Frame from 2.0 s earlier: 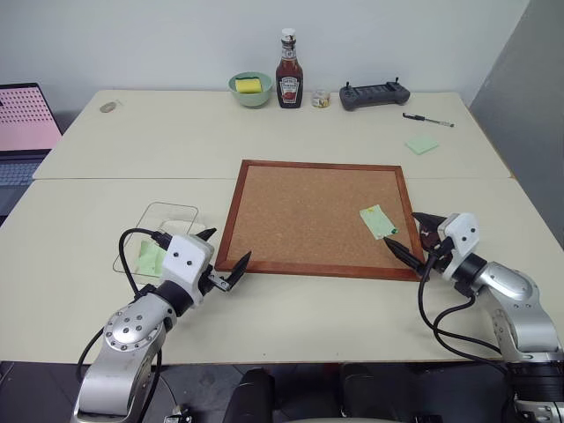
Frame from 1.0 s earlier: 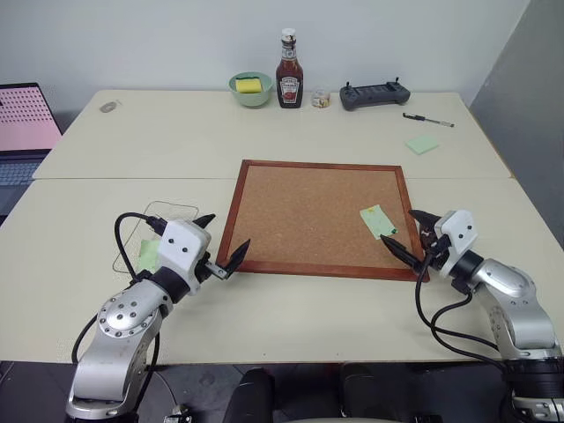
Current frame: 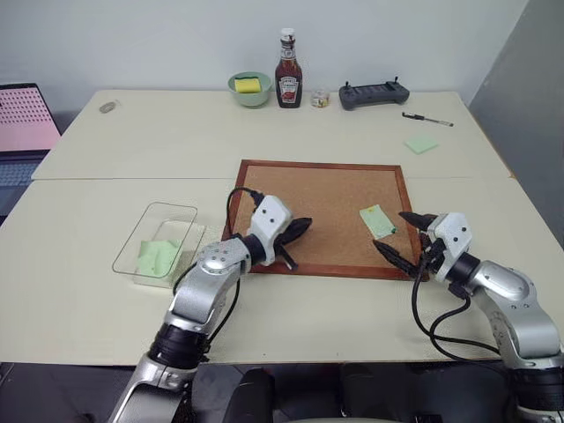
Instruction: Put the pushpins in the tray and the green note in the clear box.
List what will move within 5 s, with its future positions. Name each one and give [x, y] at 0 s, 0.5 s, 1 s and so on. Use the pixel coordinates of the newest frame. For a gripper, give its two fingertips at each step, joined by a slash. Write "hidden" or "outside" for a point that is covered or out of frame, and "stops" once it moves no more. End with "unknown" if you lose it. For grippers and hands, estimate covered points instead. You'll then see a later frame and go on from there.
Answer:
yellow pushpin: [369, 210] [371, 210] [372, 210] [373, 209] [374, 204] [397, 189] hidden hidden hidden hidden hidden
left gripper: [311, 219]/[312, 221] [323, 231]/[323, 234] stops
right gripper: [372, 241]/[398, 213] [361, 222]/[388, 201] [363, 213]/[380, 202] [371, 211]/[375, 207] [372, 205]/[375, 203] [396, 189]/[400, 185] [448, 231]/[450, 227] [429, 232]/[436, 225] [410, 233]/[421, 222] [395, 233]/[405, 223] [398, 228]/[405, 221]

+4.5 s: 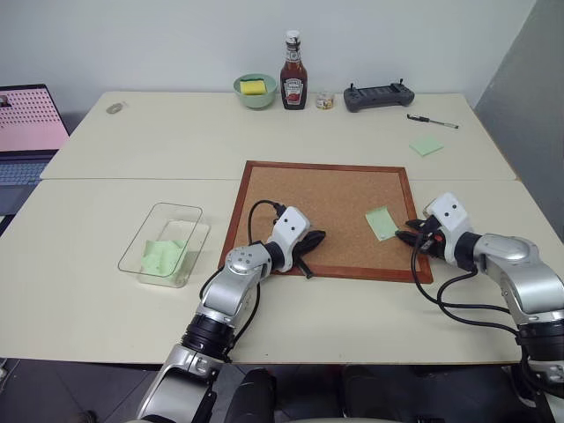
green pushpin: [397, 232] [400, 227] [402, 222] [405, 219] hidden hidden hidden hidden hidden hidden hidden
green paper note: [382, 223] [382, 224] [381, 225] [381, 226] [381, 226] [381, 226] [381, 226] [381, 226] [382, 227] [380, 221] [369, 205]
right gripper: [395, 233]/[405, 223] [398, 228]/[405, 221] [400, 222]/[405, 218] [411, 221]/[413, 218] [446, 229]/[449, 226] [441, 239]/[454, 224] [397, 246]/[410, 227] [378, 245]/[388, 232] [380, 242]/[386, 236] [380, 234]/[384, 230] [372, 218]/[377, 213]

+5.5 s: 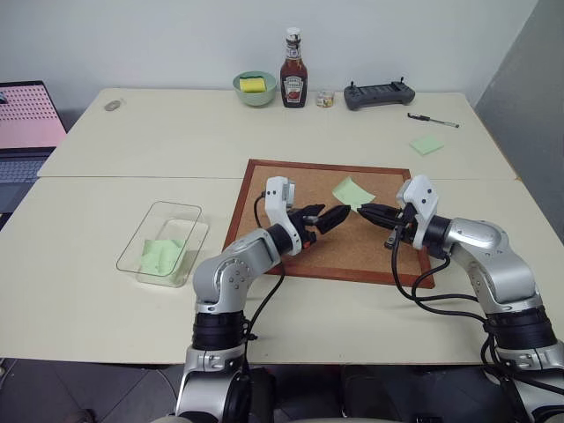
green paper note: [352, 194] [346, 193] [347, 194] [346, 188] [345, 183] [341, 183] [345, 187] [342, 188] [334, 186] [323, 181] [275, 179]
left gripper: [325, 205]/[351, 206] [333, 196]/[354, 189] [343, 187]/[351, 185] [345, 186]/[349, 186] [343, 183]/[346, 183] [344, 185]/[347, 185] [345, 188]/[348, 188] [341, 189]/[345, 189] [333, 187]/[337, 187] [322, 183]/[326, 183] [271, 178]/[276, 179]
right gripper: [357, 209]/[360, 205] [351, 207]/[354, 204] [351, 208]/[354, 204] [349, 204]/[352, 200] [350, 197]/[353, 193] [352, 189]/[356, 186] [366, 178]/[368, 174] [404, 187]/[406, 183] [415, 206]/[426, 195] [415, 218]/[432, 198] [375, 222]/[393, 195]

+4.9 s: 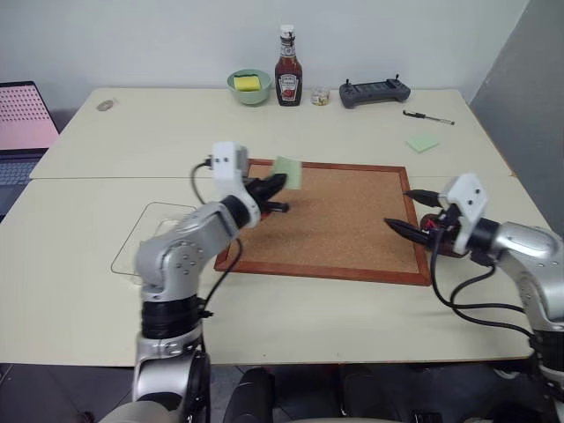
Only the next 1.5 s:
green paper note: [285, 173] [234, 206] [183, 239] [162, 252]
left gripper: [284, 174]/[287, 174] [218, 194]/[232, 195] [152, 213]/[176, 215] [118, 211]/[154, 216]
right gripper: [383, 219]/[404, 193] [340, 234]/[353, 202] [297, 248]/[302, 211] [280, 252]/[282, 213]

